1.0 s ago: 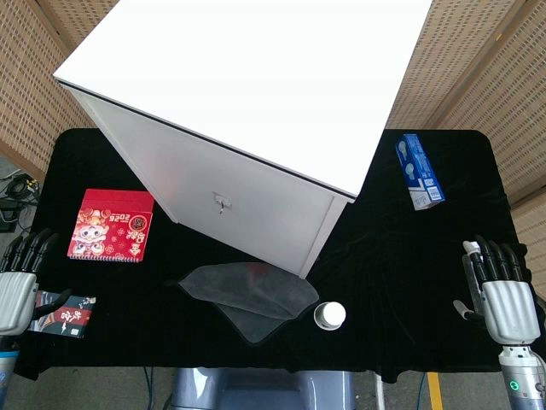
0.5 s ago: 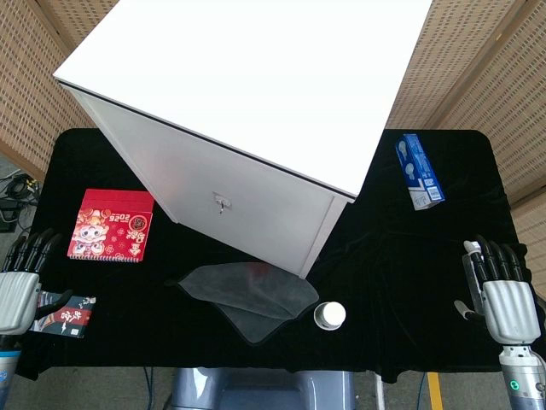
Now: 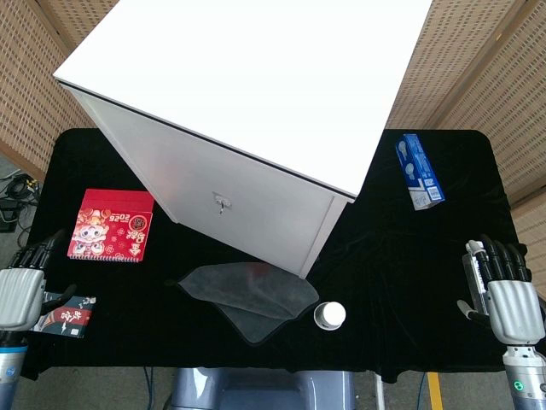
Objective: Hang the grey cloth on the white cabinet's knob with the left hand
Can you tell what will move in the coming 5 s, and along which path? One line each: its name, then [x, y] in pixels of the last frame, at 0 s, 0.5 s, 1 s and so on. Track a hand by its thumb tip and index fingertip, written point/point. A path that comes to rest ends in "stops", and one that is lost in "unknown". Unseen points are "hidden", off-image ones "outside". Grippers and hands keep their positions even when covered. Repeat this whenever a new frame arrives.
grey cloth: [250, 297] [250, 297] [250, 297] [250, 297] [256, 295] [234, 292] [213, 297] [223, 296] [240, 290] [254, 289] [256, 287]
left robot hand: [74, 286]/[63, 231] [138, 294]/[145, 256] [204, 277]/[196, 271] [213, 274]/[203, 273] [213, 269]/[203, 267] [193, 262]/[182, 256] [177, 265]/[169, 263] [188, 261]/[180, 260] [207, 252]/[200, 249] [225, 249]/[219, 245] [228, 248]/[222, 244]

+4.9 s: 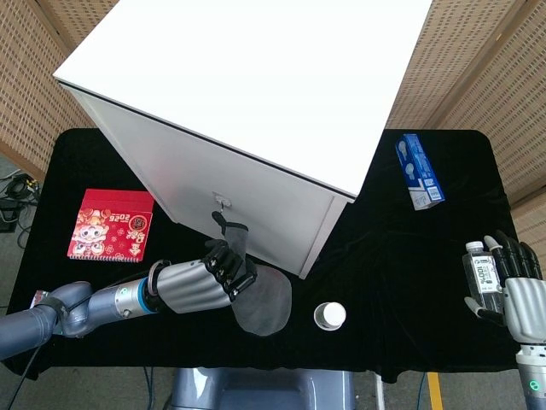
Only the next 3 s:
grey cloth: [255, 288] [257, 286] [258, 285] [254, 281] [240, 284] [238, 270] [238, 270]
left robot hand: [227, 249]/[221, 244] [231, 246]/[226, 241] [233, 244]/[228, 240] [232, 242]/[228, 239] [215, 248]/[222, 241] [171, 255]/[178, 241] [115, 309]/[117, 264]

